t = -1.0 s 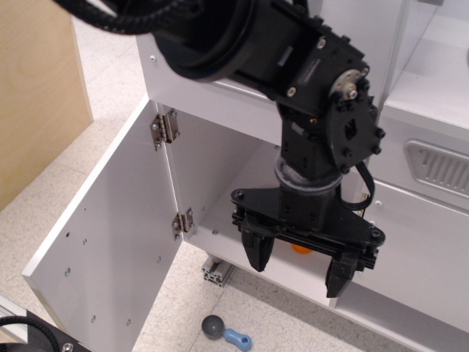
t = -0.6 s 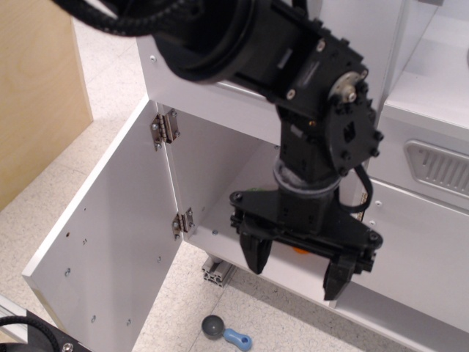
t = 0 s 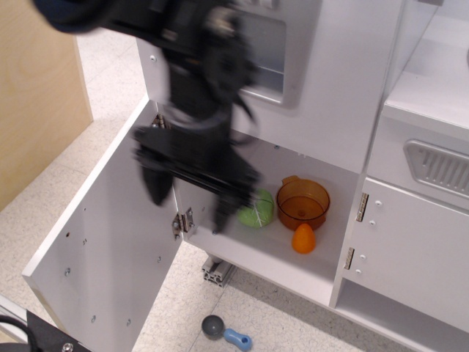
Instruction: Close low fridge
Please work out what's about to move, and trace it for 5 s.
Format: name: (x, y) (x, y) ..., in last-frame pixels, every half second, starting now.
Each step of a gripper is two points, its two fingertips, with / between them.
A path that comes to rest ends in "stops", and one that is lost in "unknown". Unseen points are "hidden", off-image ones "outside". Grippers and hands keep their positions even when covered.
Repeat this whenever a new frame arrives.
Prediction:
white lower fridge door: (113, 246) (113, 246) (113, 246) (133, 251) (166, 258) (197, 251) (203, 249) (203, 249) (203, 249) (222, 239) (242, 223)
black robot gripper: (158, 204)/(219, 230) (88, 178)/(136, 204) (59, 168)/(104, 192) (90, 194)/(136, 214) (127, 216)/(176, 233) (157, 182)/(212, 195) (111, 183)/(164, 204) (101, 211)/(146, 230) (125, 237)/(171, 253) (173, 249)/(221, 262) (215, 244)/(265, 251)

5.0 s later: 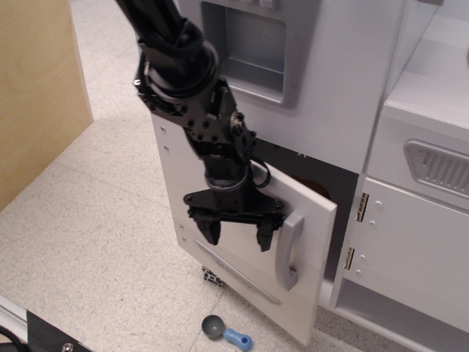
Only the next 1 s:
white lower fridge door: (242, 223) (250, 211) (254, 207)
black robot gripper: (215, 244)/(265, 251) (232, 235)/(283, 239) (240, 230)/(290, 232)

